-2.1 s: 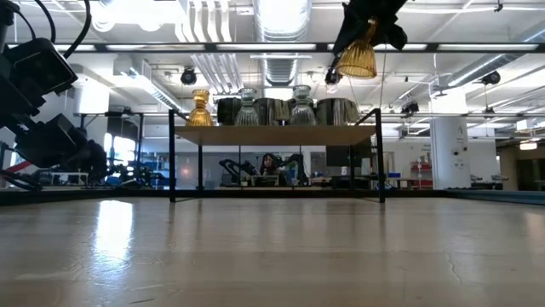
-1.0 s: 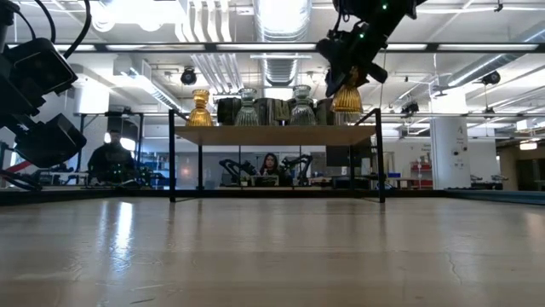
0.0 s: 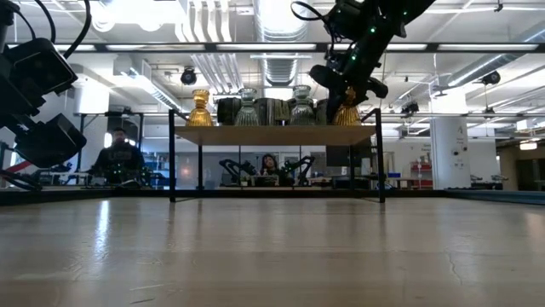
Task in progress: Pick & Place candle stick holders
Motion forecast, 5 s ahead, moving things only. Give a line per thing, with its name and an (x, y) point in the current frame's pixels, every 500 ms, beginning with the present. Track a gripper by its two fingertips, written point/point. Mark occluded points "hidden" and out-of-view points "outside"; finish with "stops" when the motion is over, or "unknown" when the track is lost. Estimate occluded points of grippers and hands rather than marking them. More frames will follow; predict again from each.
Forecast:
robot's right gripper: (328, 117)/(335, 117) (330, 118)/(337, 118) (329, 118)/(340, 119) (328, 117)/(341, 118) (324, 112)/(343, 114) (317, 94)/(338, 98) (331, 58)/(351, 66) outside outside outside (461, 28)/(448, 41)

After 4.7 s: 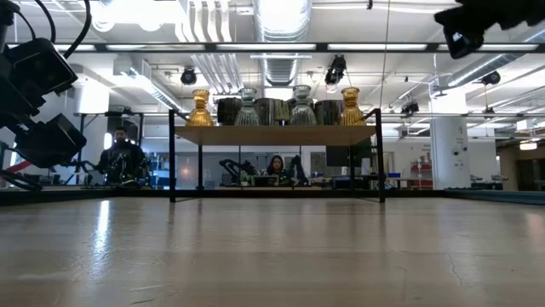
robot's left gripper: (70, 150)/(28, 115) (70, 150)/(28, 116) (69, 151)/(28, 116) (69, 151)/(28, 117) (75, 130)/(34, 90) (118, 96)/(86, 68) (139, 88)/(116, 74) stops
robot's right gripper: outside/(434, 14) (458, 55)/(446, 66) (449, 66)/(436, 78) (448, 70)/(436, 80) (448, 70)/(436, 80) (448, 70)/(436, 80) (447, 70)/(437, 79) (448, 69)/(436, 80) (447, 70)/(437, 79) (453, 66)/(439, 74) (440, 80)/(429, 86)

